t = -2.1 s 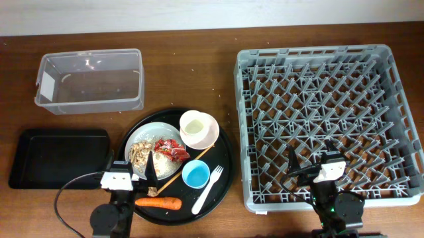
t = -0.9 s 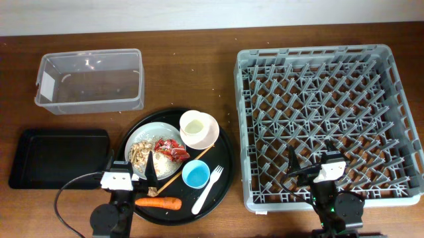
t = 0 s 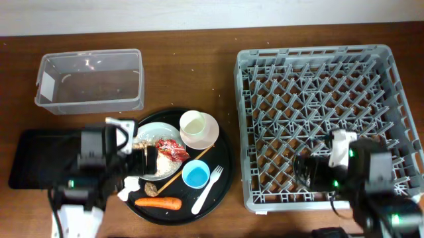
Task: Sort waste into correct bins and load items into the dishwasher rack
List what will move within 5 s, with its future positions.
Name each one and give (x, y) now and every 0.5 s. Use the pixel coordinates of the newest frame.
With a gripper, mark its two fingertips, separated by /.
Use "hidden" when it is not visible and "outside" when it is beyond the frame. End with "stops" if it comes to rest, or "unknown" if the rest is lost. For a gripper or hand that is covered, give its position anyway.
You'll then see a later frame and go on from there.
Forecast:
red wrapper: (171, 149) (171, 149) (171, 149) (174, 151) (178, 152) (178, 151) (179, 149) (181, 147) (128, 93) (118, 93) (118, 93)
robot's left gripper: (121, 154)/(156, 154) (149, 149)/(167, 147) (152, 147)/(168, 146) (160, 147)/(161, 147) (159, 151)/(173, 149) (167, 164)/(180, 155) (173, 156)/(178, 152) (174, 145)/(174, 145) (104, 78)/(104, 78) (107, 99)/(123, 93) (119, 181)/(150, 168)
robot's right gripper: (295, 160)/(329, 161) (289, 159)/(323, 162) (289, 159)/(323, 162) (289, 160)/(323, 162) (289, 160)/(323, 162) (289, 160)/(323, 162) (289, 160)/(323, 162) (289, 160)/(323, 162) (289, 160)/(323, 162) (289, 160)/(323, 162) (290, 165)/(323, 167)

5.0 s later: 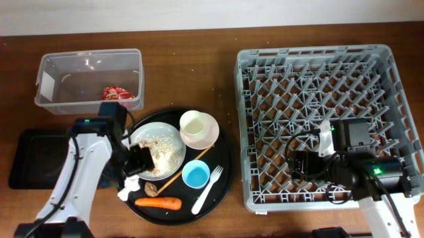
crumpled white tissue: (129, 186) (129, 187) (130, 187) hidden hidden hidden (131, 74) stops
white cup: (193, 125) (193, 125) (193, 125) (193, 125) (193, 125) (193, 125) (191, 123) (230, 131) (242, 135) (245, 136) (251, 134)
robot's left gripper: (119, 181)/(150, 168) (132, 192)/(142, 187) (137, 186)/(137, 186) (118, 93)/(118, 93) (117, 96)/(134, 89) (168, 116)/(182, 113) (185, 122)/(185, 122) (217, 122)/(217, 122) (234, 132)/(234, 132) (235, 132)/(235, 132) (231, 131)/(235, 132)
robot's right gripper: (290, 165)/(323, 167) (290, 165)/(324, 168) (290, 165)/(324, 168) (290, 165)/(324, 168) (290, 165)/(324, 168) (290, 165)/(324, 168) (290, 165)/(324, 168) (260, 149)/(283, 139) (251, 155)/(262, 134) (252, 155)/(255, 135) (252, 150)/(255, 138)

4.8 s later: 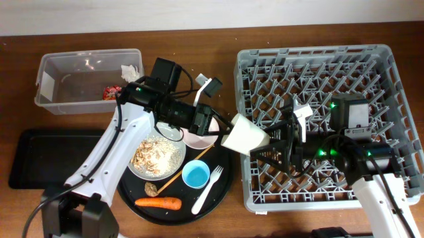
white cup: (244, 136) (260, 132) (339, 147) (380, 160) (375, 165) stops
blue cup: (196, 174) (196, 174) (196, 174) (196, 174) (196, 174) (194, 174) (232, 121) (234, 119) (240, 125) (291, 118) (355, 133)
robot's left gripper: (235, 131)/(235, 131) (180, 130)/(190, 129) (159, 132)/(171, 132) (159, 132)/(171, 132) (173, 149)/(185, 150) (181, 174)/(184, 175) (218, 122)/(218, 122) (223, 120)/(223, 120) (228, 124)/(228, 124) (183, 137)/(191, 137) (174, 138)/(182, 138)
robot's right gripper: (252, 152)/(255, 138) (266, 145)/(279, 141) (373, 148)/(392, 159) (368, 145)/(399, 168) (315, 133)/(344, 143) (308, 136)/(337, 143) (293, 134)/(314, 131) (246, 142)/(250, 119) (246, 134)/(248, 120) (286, 123)/(302, 119) (362, 131)/(381, 140)

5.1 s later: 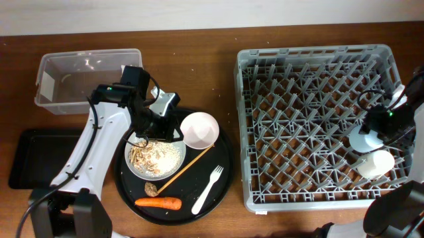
blue cup: (366, 138) (352, 149) (352, 149) (352, 149) (352, 149) (352, 149) hidden hidden hidden hidden (355, 141)
pink bowl: (199, 130) (199, 130) (199, 130) (199, 130) (229, 105) (405, 61) (382, 77) (364, 81) (361, 83) (358, 85) (349, 87)
robot's left gripper: (174, 138)/(182, 138) (173, 133)/(185, 134) (128, 145)/(150, 141) (104, 151)/(131, 139) (104, 151)/(131, 139) (106, 151)/(133, 139) stops
robot's right gripper: (361, 132)/(382, 142) (330, 126)/(354, 143) (218, 139)/(246, 129) (209, 138)/(218, 137) (238, 115)/(238, 115) (407, 70)/(407, 70) (386, 85)/(386, 85) (363, 94)/(366, 94) (341, 113)/(347, 114) (362, 101)/(368, 104) (331, 90)/(343, 93)

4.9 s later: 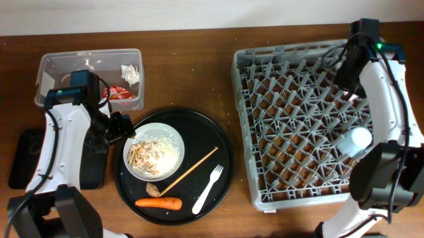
pink bowl: (353, 85) (335, 97) stops
grey plate: (154, 152) (154, 152) (154, 152) (154, 152) (154, 152) (154, 152) (154, 152) (150, 151) (146, 150) (117, 146) (91, 143)
rice and food scraps: (152, 157) (152, 157) (152, 157) (152, 157) (152, 157) (152, 157) (152, 157) (148, 157) (144, 157) (119, 152) (94, 149)
robot's left gripper: (107, 149)/(133, 137) (107, 149)/(133, 137) (107, 149)/(133, 137) (107, 150)/(133, 137) (125, 144)/(152, 134) (174, 143)/(199, 137) (181, 144)/(204, 140) (184, 149)/(186, 148) (176, 149)/(176, 149) (167, 145)/(167, 145) (115, 128)/(115, 128)
robot's right gripper: (350, 87)/(358, 90) (330, 99)/(343, 102) (311, 153)/(324, 155) (290, 167)/(303, 168) (293, 145)/(316, 145) (293, 147)/(316, 147) (293, 147)/(316, 147) (293, 148)/(316, 148) (293, 149)/(316, 149) stops

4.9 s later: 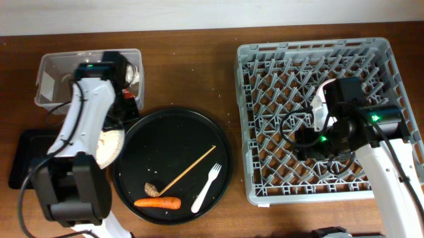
grey plate: (95, 142) (75, 147) (86, 133) (83, 130) (80, 127) (103, 120) (125, 114) (172, 138) (180, 146) stops
rice and food scraps: (99, 148) (77, 155) (81, 154) stops
robot's left gripper: (124, 129)/(124, 129) (104, 126)/(104, 126) (95, 115)/(95, 115) (87, 111)/(87, 111) (79, 114)/(79, 114) (79, 111)/(79, 111) (129, 111)/(129, 111) (199, 145)/(199, 145) (187, 153)/(202, 157) (86, 168)/(115, 148) (86, 167)/(115, 148)
robot's right gripper: (294, 151)/(317, 152) (294, 152)/(317, 152) (294, 152)/(317, 152) (294, 153)/(317, 153) (294, 154)/(317, 154) (294, 154)/(317, 154) (294, 154)/(318, 154) (294, 154)/(318, 155) (289, 156)/(324, 157) (230, 157)/(256, 148) (199, 145)/(216, 141)

